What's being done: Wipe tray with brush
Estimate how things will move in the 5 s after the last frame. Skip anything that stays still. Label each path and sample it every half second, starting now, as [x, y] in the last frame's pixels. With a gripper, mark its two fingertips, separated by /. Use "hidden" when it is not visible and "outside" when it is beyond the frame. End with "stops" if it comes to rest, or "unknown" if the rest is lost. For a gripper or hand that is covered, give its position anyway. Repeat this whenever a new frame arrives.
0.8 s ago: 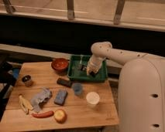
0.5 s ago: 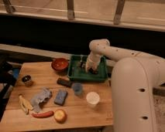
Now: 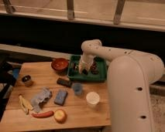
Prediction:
black-handled brush: [80, 69] [86, 71] [82, 69] [79, 68] [83, 68] [87, 68] [87, 69] [87, 71] [86, 68] [83, 68] [86, 69]
robot's right gripper: [84, 71]/[85, 71] [91, 74]/[92, 74] [90, 69]/[91, 69] [83, 71]/[84, 71] [90, 73]/[91, 73] [90, 69]/[91, 69] [84, 71]/[85, 71] [91, 74]/[92, 74] [93, 71]/[94, 71] [86, 70]/[87, 70] [91, 73]/[92, 73]

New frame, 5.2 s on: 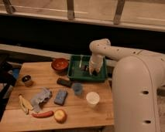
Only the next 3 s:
black-handled brush: [89, 70] [85, 66] [85, 69] [85, 71] [85, 68] [80, 69] [87, 69]
robot's right gripper: [94, 73]/[95, 73] [90, 69]/[91, 69] [84, 72]/[85, 71] [92, 74]/[93, 74] [90, 70]/[91, 70] [84, 71]/[85, 71] [92, 73]/[93, 73]

